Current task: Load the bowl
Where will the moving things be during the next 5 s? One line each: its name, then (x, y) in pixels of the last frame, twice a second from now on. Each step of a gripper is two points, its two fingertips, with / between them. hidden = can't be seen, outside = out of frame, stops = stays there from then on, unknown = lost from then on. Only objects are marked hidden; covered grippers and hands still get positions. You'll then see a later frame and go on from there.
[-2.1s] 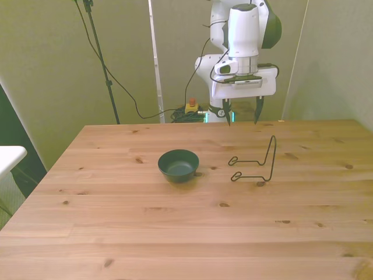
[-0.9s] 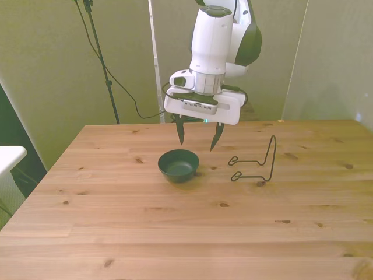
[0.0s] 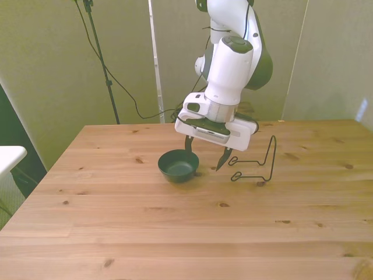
dark green bowl: (178, 166) (178, 166) (178, 166) (178, 166) (178, 166) (179, 166) (180, 166) (194, 158) (215, 143) (236, 128) (247, 129)
gripper: (190, 158)/(216, 166) (187, 162)/(212, 170) (188, 162)/(212, 171) (186, 161)/(211, 170) (189, 161)/(206, 168) (197, 164)/(202, 165) (199, 165)/(199, 165) (223, 138)/(223, 138) (244, 100)/(244, 100) (254, 107)/(254, 107) (260, 112)/(260, 112)

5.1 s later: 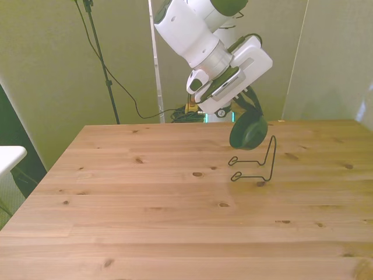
dark green bowl: (248, 130) (252, 141) (254, 145) (255, 145) (255, 148) (255, 150) (255, 153) (255, 156) stops
gripper: (259, 112)/(259, 112) (261, 123)/(261, 123) (268, 129)/(268, 129) (264, 128)/(264, 128) (262, 133)/(262, 133) (264, 134)/(264, 134) (261, 141)/(261, 141) (263, 138)/(263, 138) (262, 142)/(262, 142) stops

